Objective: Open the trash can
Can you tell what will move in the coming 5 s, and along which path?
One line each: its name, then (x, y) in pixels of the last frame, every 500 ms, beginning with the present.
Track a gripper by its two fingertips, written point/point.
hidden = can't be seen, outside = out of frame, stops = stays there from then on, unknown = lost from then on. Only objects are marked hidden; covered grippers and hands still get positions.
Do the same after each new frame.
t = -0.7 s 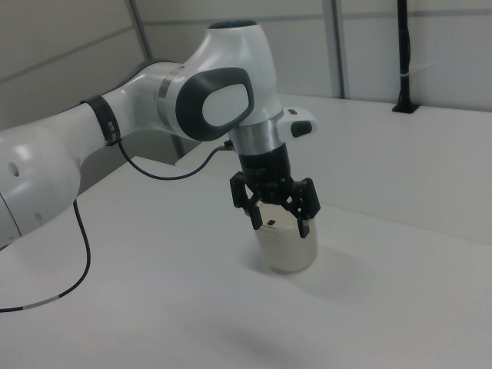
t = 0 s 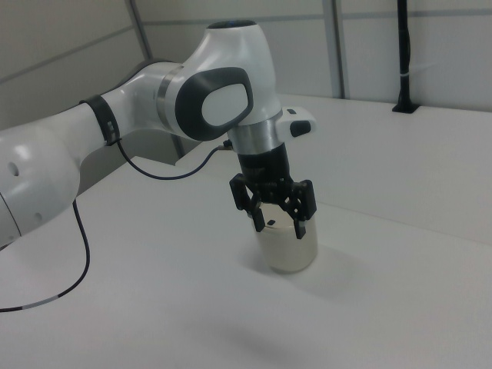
cream trash can lid: (281, 211) (281, 211) (281, 211) (281, 211) (281, 212) (284, 206) (289, 193) (292, 185) stops
gripper: (302, 235)/(263, 229) (277, 231)/(262, 228) (273, 207)/(273, 206) (290, 209)/(290, 209) (284, 213)/(284, 213) (284, 213)/(284, 213) (285, 191)/(285, 191) (281, 203)/(262, 198) (303, 211)/(261, 205) (309, 221)/(267, 213) (311, 227)/(269, 219)

